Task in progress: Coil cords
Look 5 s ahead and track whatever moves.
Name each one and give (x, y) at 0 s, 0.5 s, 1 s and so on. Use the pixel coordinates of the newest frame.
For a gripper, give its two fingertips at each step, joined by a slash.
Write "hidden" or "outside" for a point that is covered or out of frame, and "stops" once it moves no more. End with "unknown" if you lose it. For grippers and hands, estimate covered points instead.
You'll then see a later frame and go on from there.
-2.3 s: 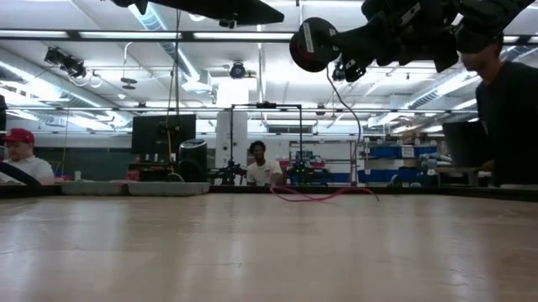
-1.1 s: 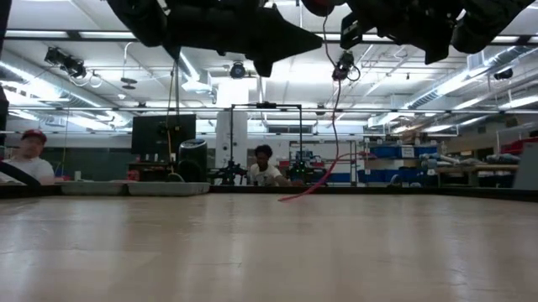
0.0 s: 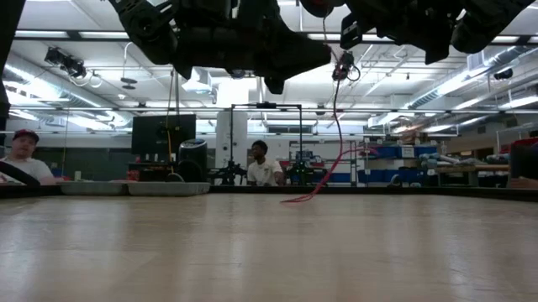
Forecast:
black spool of red wire: (321, 0) (320, 0) (318, 1) (315, 5) (316, 13) (317, 29) (320, 39) (320, 46) (321, 46) (322, 41) (324, 33)
red wire: (331, 143) (335, 149) (341, 149) (342, 150) (340, 154) (341, 157) (337, 154) (338, 153) (332, 146) (320, 138) (290, 134)
robot's left gripper: (330, 58)/(330, 51) (328, 56)/(329, 49) (330, 44)/(329, 36) (330, 44)/(330, 44) (322, 53)/(322, 53) (315, 50)/(315, 50) (300, 39)/(300, 39) (297, 46)/(297, 46) (295, 50)/(295, 50) (301, 42)/(301, 42) (305, 34)/(305, 34)
robot's right gripper: outside outside outside outside (337, 0)/(336, 1) (332, 28)/(332, 28) (335, 41)/(335, 41) (335, 43)/(335, 43) (337, 46)/(337, 46) (339, 33)/(339, 33) (344, 19)/(344, 20)

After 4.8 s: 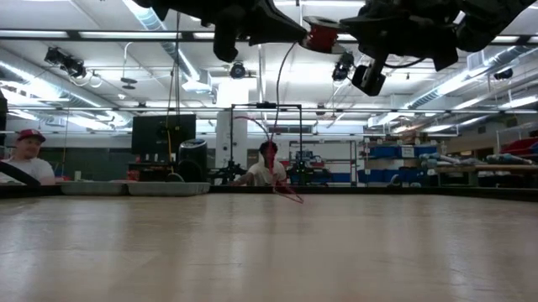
black spool of red wire: (324, 35) (324, 29) (335, 13) (333, 7) (332, 3) (331, 1) (328, 2) (326, 5) (325, 10) (325, 13) (332, 17)
red wire: (277, 137) (310, 130) (324, 131) (323, 128) (331, 133) (345, 142) (346, 140) (349, 143) (355, 151) (357, 161) (349, 156)
robot's left gripper: (303, 38)/(303, 38) (305, 33)/(305, 33) (301, 40)/(301, 40) (302, 32)/(302, 32) (309, 27)/(309, 31) (298, 53)/(297, 56) (311, 43)/(310, 41) (317, 45)/(318, 39) (321, 41)/(323, 32) (331, 53)/(333, 47) (326, 52)/(326, 52)
robot's right gripper: (342, 26)/(342, 26) (346, 17)/(346, 17) (355, 3)/(355, 3) outside outside outside outside outside (340, 2)/(340, 2) (339, 9)/(339, 9) (348, 6)/(348, 6)

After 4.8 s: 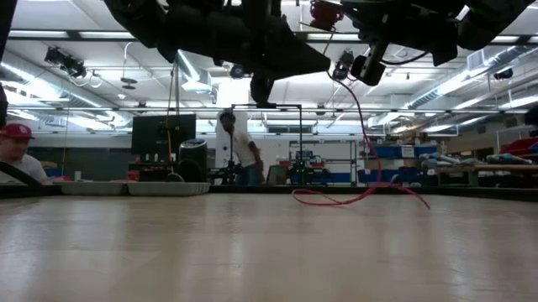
black spool of red wire: (326, 13) (341, 23) (349, 18) (350, 16) (349, 6) (348, 0) hidden hidden hidden hidden hidden
red wire: (356, 168) (337, 139) (341, 135) (337, 129) (308, 125) (322, 105) (315, 96) (321, 87) (328, 79) (336, 71) (328, 71)
robot's left gripper: (329, 65)/(329, 65) (312, 38)/(312, 37) (314, 28)/(314, 28) (323, 35)/(324, 35) (325, 22)/(326, 22) (325, 4)/(326, 3) outside outside outside outside (333, 12)/(334, 7)
robot's right gripper: (340, 8)/(340, 8) (360, 16)/(360, 17) (371, 11)/(371, 11) (368, 9)/(368, 9) outside outside outside outside outside outside outside

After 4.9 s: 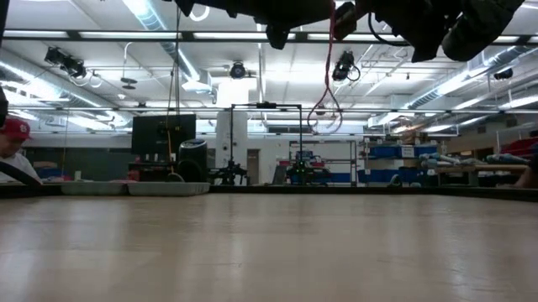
red wire: (327, 71) (330, 69) (316, 114) (321, 137) (332, 134) (335, 133) (333, 133) (332, 133) (339, 134) (353, 140) (326, 140)
robot's left gripper: (333, 14)/(333, 8) (333, 8)/(333, 3) (339, 3)/outside (335, 26)/(335, 23) (334, 24)/(334, 19) (337, 13)/(337, 5) (336, 27)/(337, 19) (337, 23)/(338, 13) (338, 16)/(338, 15) (328, 15)/(328, 14) (307, 7)/(307, 7)
robot's right gripper: outside outside outside outside outside outside outside outside outside (330, 8)/(330, 8) (334, 16)/(334, 16)

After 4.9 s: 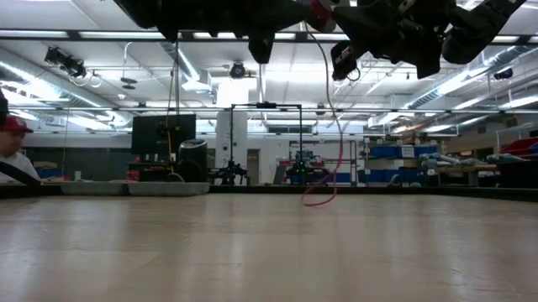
black spool of red wire: (325, 8) (330, 11) (334, 11) (339, 5) (345, 1) (348, 0) hidden hidden hidden hidden (322, 15)
red wire: (328, 141) (318, 138) (308, 133) (310, 124) (318, 108) (329, 92) (308, 105) (265, 122) (261, 134) (282, 149) (303, 163)
robot's left gripper: (310, 14)/(310, 14) (302, 1)/(302, 1) (303, 9)/(303, 9) (308, 6)/(308, 6) (323, 2)/(323, 3) outside outside outside outside outside (345, 32)/(350, 23)
robot's right gripper: (333, 14)/(333, 14) (341, 25)/(341, 25) (352, 10)/(352, 10) (356, 6)/(356, 6) outside outside outside outside outside outside (326, 11)/(326, 12)

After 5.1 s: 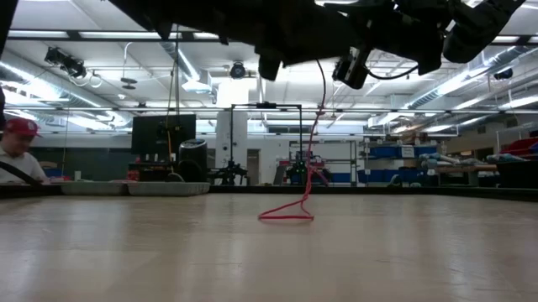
black spool of red wire: (322, 15) (317, 15) (319, 13) (323, 11) (332, 9) (342, 8) (347, 7) hidden hidden hidden hidden
red wire: (307, 166) (292, 156) (273, 138) (242, 101) (264, 106) (285, 112) (304, 99) (312, 62) (312, 48) (338, 52) (313, 44)
robot's left gripper: (347, 47)/(353, 38) (323, 76)/(331, 75) (297, 51)/(305, 55) (292, 22)/(299, 28) (306, 30)/(313, 35) (319, 23)/(323, 22) (317, 21)/(321, 19) outside outside outside outside
robot's right gripper: (325, 10)/(324, 10) (324, 8)/(324, 8) (325, 4)/(325, 5) (331, 3)/(331, 4) outside outside outside outside outside outside outside

